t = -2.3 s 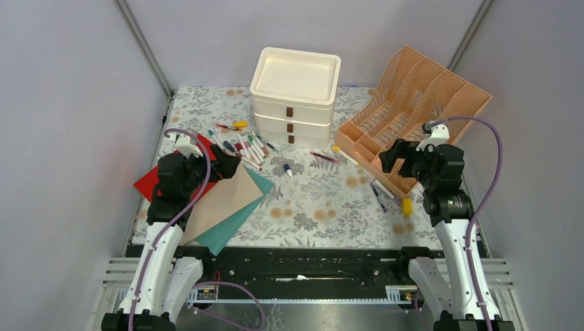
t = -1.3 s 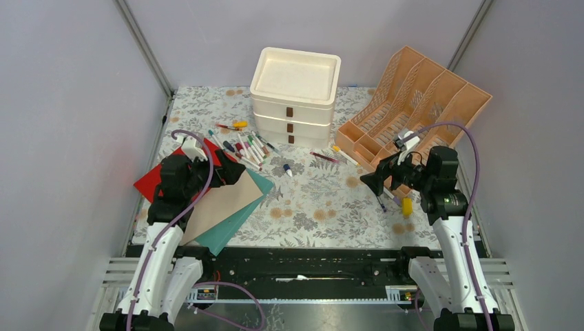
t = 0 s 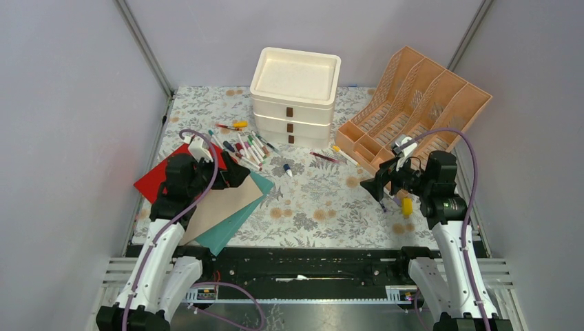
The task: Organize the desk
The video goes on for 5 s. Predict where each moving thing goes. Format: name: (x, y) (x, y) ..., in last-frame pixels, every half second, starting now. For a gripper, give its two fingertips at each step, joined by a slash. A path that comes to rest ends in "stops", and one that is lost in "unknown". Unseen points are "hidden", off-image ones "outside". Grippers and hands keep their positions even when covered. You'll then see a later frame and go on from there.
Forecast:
robot's left gripper: (228, 171)/(249, 170) (229, 173)/(250, 172) (229, 174)/(250, 172) (233, 175)/(254, 174) (236, 180)/(259, 179) (227, 175)/(253, 174) (224, 156)/(249, 158) (218, 156)/(237, 153) (217, 156)/(232, 153) (222, 156)/(227, 155) (232, 162)/(233, 162)

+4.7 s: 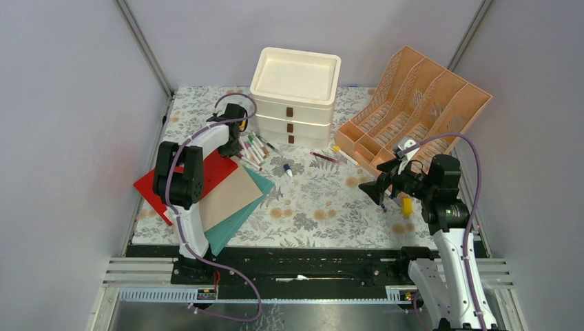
robot's left gripper: (225, 157)/(228, 156) (234, 166)/(242, 165) (243, 182)/(258, 179) (245, 184)/(259, 182) (246, 186)/(258, 184) (256, 186)/(257, 186) (267, 191)/(267, 191) (252, 176)/(278, 182) (251, 179)/(274, 192) (250, 185)/(267, 201) (253, 193)/(259, 199)

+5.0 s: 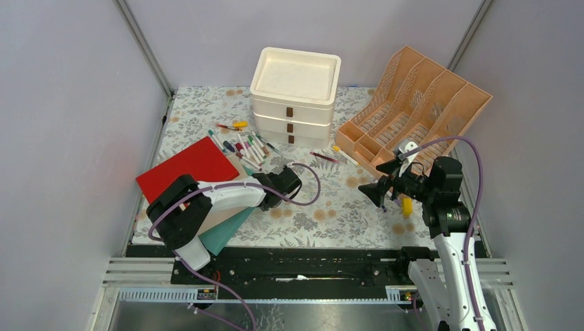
beige folder: (213, 198) (214, 198) (244, 189) (259, 187) (274, 182) (284, 178) (291, 178) (292, 174) (302, 170) (313, 174) (324, 178)
red folder: (188, 176) (192, 175) (201, 169) stops
robot's left gripper: (253, 193)/(259, 199) (261, 193)/(261, 193) (284, 178)/(284, 178) (296, 170)/(296, 170) (310, 162)/(310, 162) (320, 155)/(320, 155) (328, 150)/(328, 150) (332, 148)/(337, 146) (311, 150)/(335, 150) (290, 158)/(310, 171) (268, 165)/(285, 178)
robot's right gripper: (359, 186)/(375, 167) (359, 187)/(374, 167) (355, 191)/(367, 172) (341, 195)/(346, 174) (313, 196)/(319, 178) (304, 179)/(316, 170) (308, 173)/(318, 168) (317, 171)/(319, 170) (330, 167)/(332, 166) (341, 165)/(343, 162) (350, 171)/(351, 168)

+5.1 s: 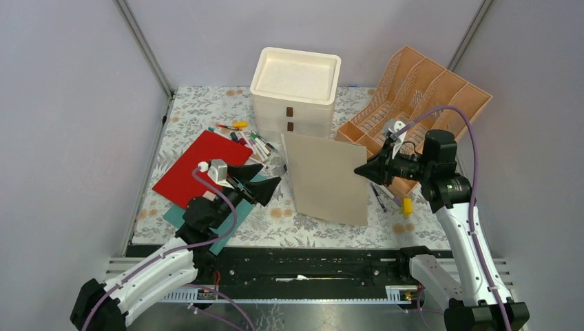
beige folder: (327, 178) (325, 174) (323, 175) (322, 177) (320, 178) (317, 181) (319, 185) (322, 188) (327, 189) (340, 181) (354, 174)
robot's left gripper: (263, 164)/(280, 176) (259, 157)/(266, 164) (267, 160)/(270, 168) (282, 159)/(284, 170) (292, 171)/(292, 171) (290, 175)/(290, 175) (299, 178)/(299, 178) (303, 180)/(303, 180) (303, 182)/(303, 182) (303, 181)/(303, 181) (281, 155)/(292, 172)
robot's right gripper: (354, 169)/(355, 167) (355, 159)/(356, 157) (355, 159)/(356, 157) (354, 159)/(354, 157) (354, 159)/(355, 157) (365, 165)/(378, 137) (333, 170)/(335, 141) (331, 169)/(334, 140) (331, 178)/(333, 156) (333, 173)/(333, 173) (352, 178)/(352, 178)

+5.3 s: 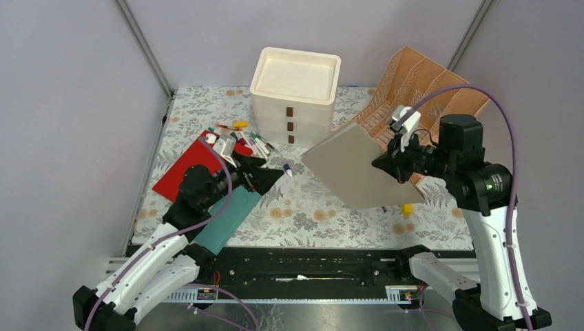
beige folder: (363, 168) (380, 148) (402, 129) (415, 113) (421, 103) (419, 101) (415, 101) (410, 104) stops
robot's left gripper: (266, 160)/(283, 170) (252, 167)/(272, 176) (243, 172)/(265, 180) (238, 171)/(260, 177) stops
robot's right gripper: (373, 161)/(373, 161) (393, 141)/(393, 141) (416, 124)/(416, 124) (429, 108)/(429, 108) (432, 97)/(432, 97) (429, 92)/(429, 92) (425, 91)/(426, 92) (415, 87)/(426, 97) (414, 63)/(436, 77) (399, 83)/(427, 84) (365, 146)/(384, 134)

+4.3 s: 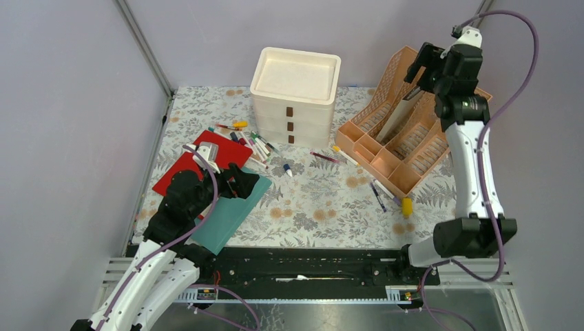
red folder: (202, 169) (202, 169) (202, 169) (202, 171) (202, 172) (202, 172) (202, 172) (201, 172) (201, 175) (206, 182) (218, 194)
robot's left gripper: (236, 171)/(258, 175) (238, 170)/(260, 175) (236, 175)/(260, 176) (233, 167)/(258, 173) (223, 162)/(246, 173) (220, 163)/(238, 173) (224, 164)/(236, 171) (226, 169)/(231, 172) (226, 169)/(230, 172) (230, 165)/(236, 166) (246, 177)/(250, 178)
robot's right gripper: (409, 68)/(435, 76) (374, 125)/(398, 115) (358, 171)/(374, 159) (360, 172)/(378, 160) (363, 171)/(382, 160) (363, 171)/(383, 159) (363, 171)/(382, 159) (362, 171)/(382, 159) (363, 171)/(383, 159) (359, 173)/(377, 160) (345, 182)/(356, 168)

